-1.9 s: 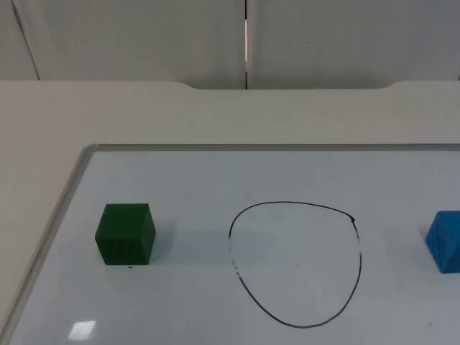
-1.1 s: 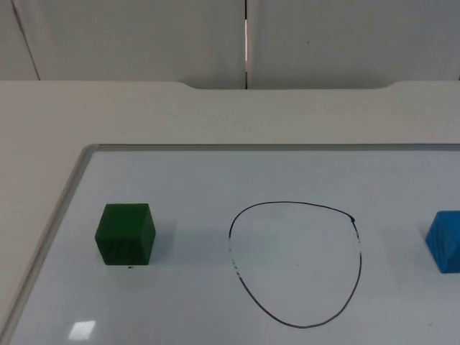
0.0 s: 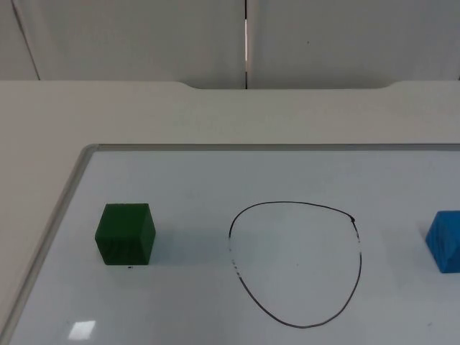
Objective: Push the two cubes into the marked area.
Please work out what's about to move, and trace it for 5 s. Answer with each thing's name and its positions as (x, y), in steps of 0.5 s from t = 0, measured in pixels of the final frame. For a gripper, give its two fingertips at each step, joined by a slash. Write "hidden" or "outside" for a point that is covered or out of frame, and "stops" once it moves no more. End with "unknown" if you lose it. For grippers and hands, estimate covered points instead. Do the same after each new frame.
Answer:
green cube: (125, 234) (125, 234) (125, 234) (125, 234) (125, 234) (125, 234) (127, 234) (139, 234) (151, 234) (164, 234) (180, 233)
left gripper: outside (19, 124)/(14, 93) (99, 170)/(73, 187) (114, 190)/(81, 206) (128, 211)/(89, 224) (131, 219)/(93, 231) (136, 226)/(99, 236) (149, 229)/(112, 237) (162, 232)/(126, 238) (177, 237)/(139, 241) (194, 242)/(154, 244)

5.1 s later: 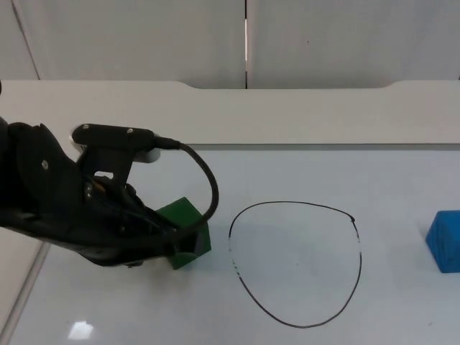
green cube: (183, 233) (183, 232) (191, 225) (198, 220) (204, 216) (213, 214) (225, 211) (242, 211) (262, 211) (271, 212) (272, 211)
left gripper: (197, 243)/(157, 244) (200, 247)/(157, 244) (211, 255)/(171, 234) (214, 247)/(174, 220) (217, 241)/(178, 206) (223, 240)/(188, 201) (232, 242)/(202, 201) (241, 249)/(217, 202) (254, 267)/(239, 211) (262, 277)/(253, 217) (266, 279)/(259, 218)

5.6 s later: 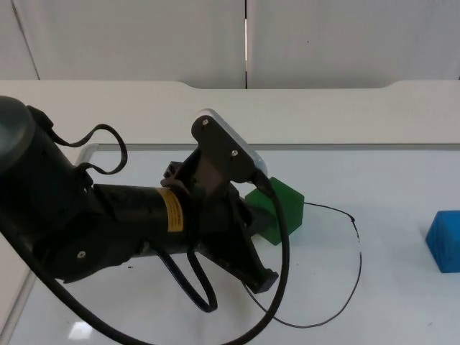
left gripper: (270, 282)/(266, 219) (252, 256)/(246, 199) (180, 146)/(176, 97) outside outside outside outside outside outside outside outside

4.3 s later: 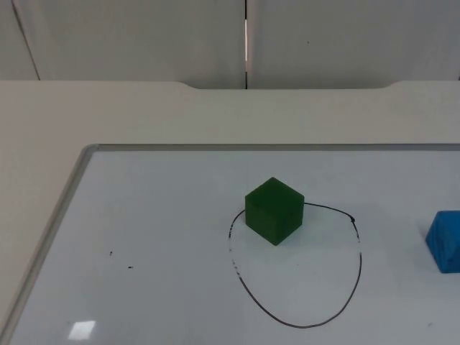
blue cube: (457, 241) (457, 241) (457, 241) (457, 241) (457, 241) (457, 241) (456, 241) (454, 241) (446, 240) (428, 240) (402, 239)
right gripper: outside outside outside outside outside outside (446, 198)/(459, 241) (443, 191)/(459, 236) (433, 185)/(458, 232) (414, 181)/(452, 230) (387, 185)/(431, 233)

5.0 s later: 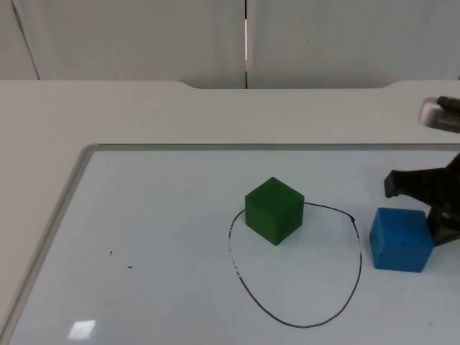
blue cube: (402, 239) (379, 236) (367, 234) (352, 231) (336, 230) (323, 231) stops
right gripper: (387, 185)/(431, 233) (362, 196)/(406, 243) (350, 195)/(393, 242) (338, 179)/(378, 224) (323, 171)/(362, 215) (310, 171)/(349, 216) outside outside outside outside outside

